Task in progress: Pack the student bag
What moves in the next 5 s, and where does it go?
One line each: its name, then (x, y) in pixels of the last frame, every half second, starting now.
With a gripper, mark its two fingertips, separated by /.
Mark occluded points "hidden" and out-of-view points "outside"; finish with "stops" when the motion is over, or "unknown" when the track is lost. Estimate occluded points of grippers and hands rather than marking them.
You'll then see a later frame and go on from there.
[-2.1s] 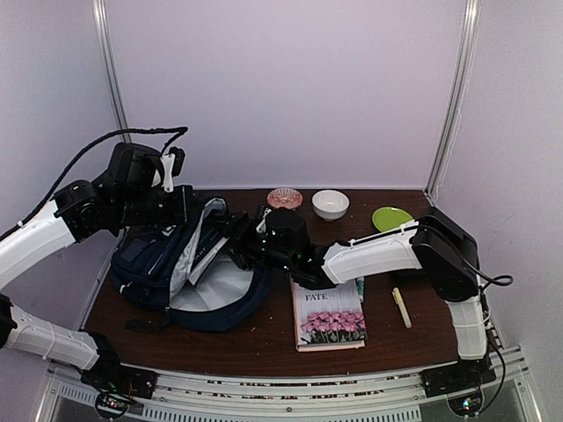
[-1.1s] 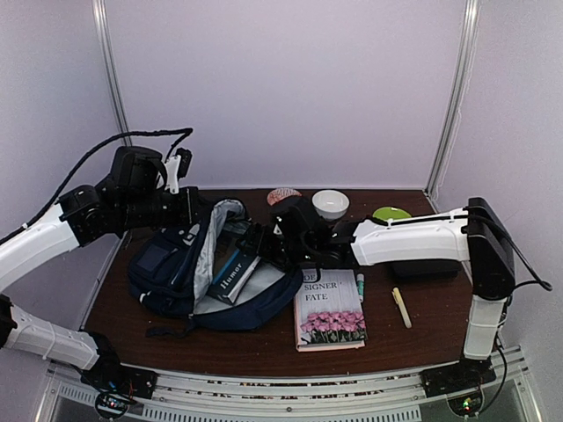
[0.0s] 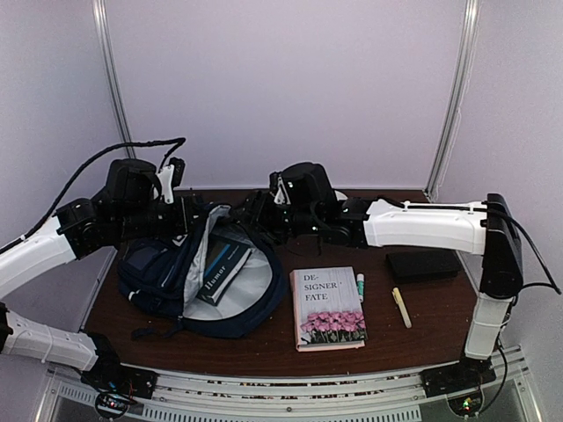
navy blue backpack: (201, 273) (200, 273) (199, 272) (196, 271) (194, 271) (193, 272) (189, 275) (184, 275) (181, 276) (175, 276) (157, 272)
dark teal Humor book: (216, 266) (215, 266) (212, 264) (208, 263) (205, 263) (202, 266) (199, 272) (193, 274) (191, 275) (183, 276) (158, 271)
Designer Fate book with pink flowers: (327, 308) (327, 308) (327, 308) (327, 308) (327, 308) (327, 308) (327, 308) (321, 306) (303, 296) (308, 264) (320, 251)
left gripper: (210, 211)/(210, 216) (214, 211)/(214, 217) (217, 213)/(217, 218) (217, 214)/(217, 219) (206, 213)/(206, 218) (198, 218)/(198, 223) (193, 236)/(193, 241) (188, 246)/(188, 252) (184, 247)/(184, 253) (171, 244)/(171, 249) (144, 218)/(144, 224)
right gripper: (230, 214)/(236, 223) (226, 241)/(232, 250) (216, 256)/(222, 264) (210, 255)/(216, 263) (227, 238)/(233, 245) (289, 243)/(292, 248) (352, 290)/(356, 297) (339, 296)/(345, 305) (326, 287)/(329, 294) (328, 253)/(332, 259) (342, 242)/(345, 249)

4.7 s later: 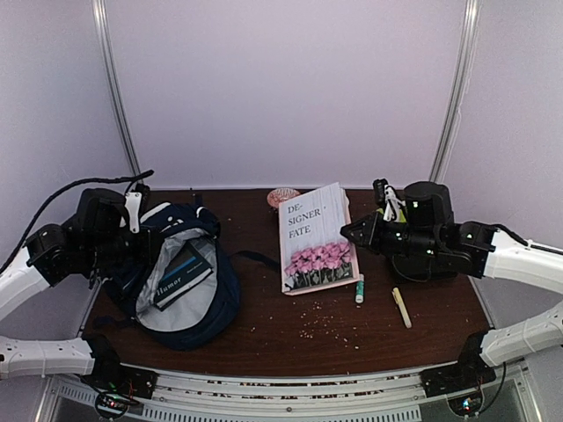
navy blue backpack: (172, 277) (150, 269) (167, 280) (176, 276) (180, 274) (183, 274) (185, 277) (187, 277) (192, 273) (194, 268) (194, 267)
dark teal Humor book: (179, 275) (147, 268) (170, 277) (184, 274) (186, 274) (188, 273) hidden hidden hidden hidden hidden
Designer Fate book with pink flowers: (318, 239) (322, 257) (305, 288) (294, 267) (258, 271) (225, 277) (209, 286) (213, 287) (224, 278) (229, 270) (229, 269)
left gripper: (164, 239)/(164, 244) (134, 208)/(134, 213) (158, 230)/(156, 235) (185, 230)/(183, 235) (193, 227)/(192, 233) (200, 227)/(199, 232) (204, 230)/(203, 236) (212, 230)/(211, 236) (223, 220)/(223, 225) (229, 210)/(229, 215) (230, 209)/(230, 214)
right gripper: (340, 230)/(344, 236) (342, 249)/(346, 255) (322, 273)/(325, 279) (320, 252)/(324, 258) (283, 254)/(286, 260) (247, 257)/(250, 263) (225, 255)/(232, 265) (241, 247)/(253, 266) (271, 259)/(286, 277) (262, 269)/(276, 290) (257, 270)/(271, 290)

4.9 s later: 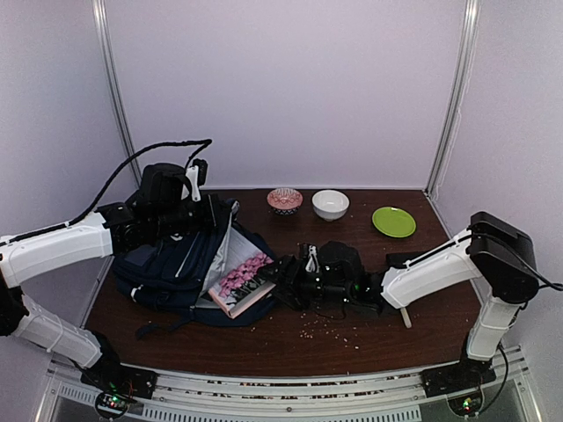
navy blue backpack: (194, 267) (194, 267) (194, 267) (196, 268) (198, 270) (203, 272) (213, 275) (212, 275) (210, 269) stops
dark teal Humor book: hidden hidden hidden hidden hidden (210, 274) (223, 279) (222, 280) (215, 278) stops
Designer Fate book with pink flowers: (230, 269) (229, 268) (227, 265) (216, 264) (204, 263) (195, 263) hidden hidden hidden hidden hidden
left gripper: (230, 208)/(230, 214) (231, 209)/(231, 215) (233, 210)/(233, 215) (231, 210)/(231, 216) (229, 211)/(229, 216) (234, 211)/(234, 216) (249, 212)/(249, 217) (247, 212)/(247, 217) (217, 198)/(217, 203) (193, 185)/(194, 190) (200, 190)/(201, 195)
right gripper: (258, 271)/(271, 291) (255, 268)/(270, 288) (254, 265)/(267, 283) (243, 258)/(255, 275) (231, 252)/(241, 266) (224, 248)/(233, 261) (225, 249)/(232, 261) (219, 249)/(226, 260) (208, 237)/(217, 254) (198, 226)/(208, 248) (200, 229)/(209, 249)

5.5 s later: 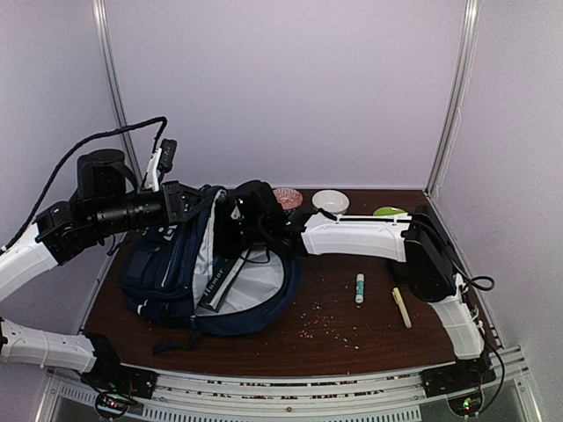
navy blue backpack: (208, 266) (204, 271) (199, 276) (196, 279) (193, 281) (191, 282) (189, 282) (187, 282) (186, 282) (182, 283) (179, 285)
dark teal Humor book: (215, 274) (212, 279) (209, 283) (205, 286) (201, 288) (199, 289) (197, 289) (195, 289) (193, 289) (187, 289) (183, 290)
black pencil case: (423, 266) (423, 266) (423, 266) (423, 266) (423, 266) (423, 266) (421, 264) (419, 259) (398, 248) (342, 236) (302, 283)
left gripper: (209, 197)/(210, 202) (205, 210)/(206, 215) (200, 224)/(201, 230) (204, 241)/(204, 246) (212, 259)/(212, 264) (212, 262)/(212, 267) (209, 263)/(209, 269) (203, 261)/(203, 266) (192, 254)/(192, 259) (178, 246)/(178, 251) (174, 248)/(174, 253)
right gripper: (197, 229)/(204, 245) (271, 238)/(278, 254) (351, 247)/(358, 263) (387, 266)/(394, 278) (399, 287)/(406, 296) (413, 271)/(420, 285) (419, 264)/(425, 279) (418, 260)/(423, 272) (402, 250)/(406, 260) (350, 241)/(353, 248) (311, 274)/(315, 282)

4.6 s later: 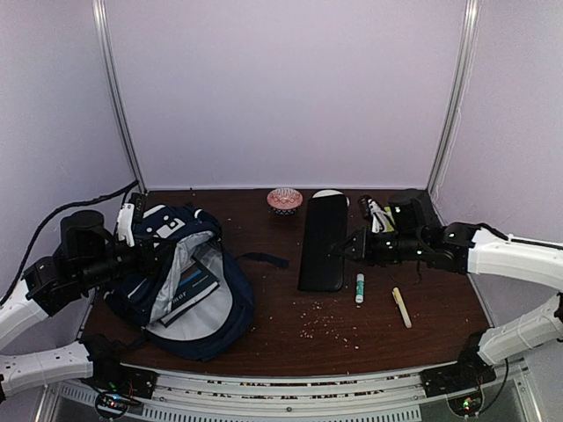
black pencil case: (324, 243) (296, 294) (295, 297) (295, 297) (296, 298) (306, 288) (269, 290) (239, 288) (228, 276) (225, 268) (223, 268)
left gripper: (175, 246)/(175, 251) (174, 248)/(174, 253) (177, 251)/(177, 256) (179, 252)/(179, 257) (179, 251)/(179, 256) (175, 243)/(175, 248) (173, 242)/(173, 247) (174, 241)/(174, 246) (182, 241)/(182, 247) (188, 240)/(188, 246) (192, 241)/(192, 246)
right gripper: (330, 248)/(333, 254) (306, 281)/(311, 290) (319, 289)/(326, 295) (317, 299)/(324, 307) (314, 305)/(320, 315) (323, 289)/(327, 296) (290, 288)/(295, 295) (258, 282)/(265, 290) (236, 273)/(244, 281) (229, 273)/(238, 281) (226, 272)/(235, 281)

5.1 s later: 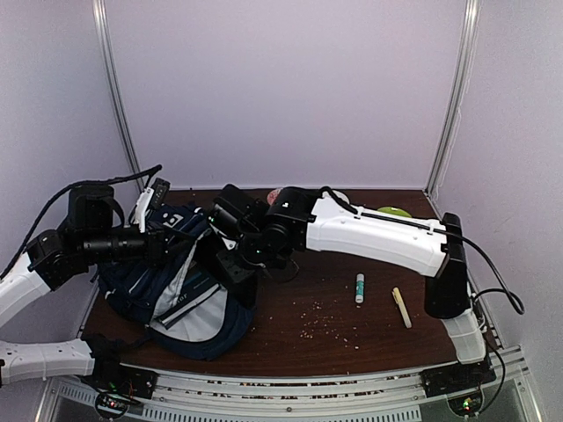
dark teal Humor book: (181, 291) (181, 300) (181, 300) (181, 300) (181, 300) (186, 303) (186, 307) stops
black pencil case: (223, 268) (224, 275) (223, 276) (221, 275) (218, 275) (211, 265) (208, 262) (208, 266) (206, 265) (201, 260) (198, 258)
left gripper: (194, 241)/(194, 246) (194, 247)/(194, 252) (191, 245)/(191, 250) (190, 244)/(190, 250) (193, 246)/(193, 252) (204, 252)/(204, 257) (204, 252)/(204, 258) (196, 248)/(196, 253) (197, 248)/(197, 253) (197, 247)/(197, 252) (188, 241)/(188, 247)
right gripper: (225, 272)/(234, 280) (216, 267)/(225, 276) (233, 285)/(239, 295) (232, 290)/(238, 301) (223, 285)/(229, 295) (210, 273)/(216, 284) (207, 267)/(212, 277) (220, 262)/(223, 270) (213, 273)/(217, 281) (207, 260)/(210, 268) (213, 247)/(216, 255)

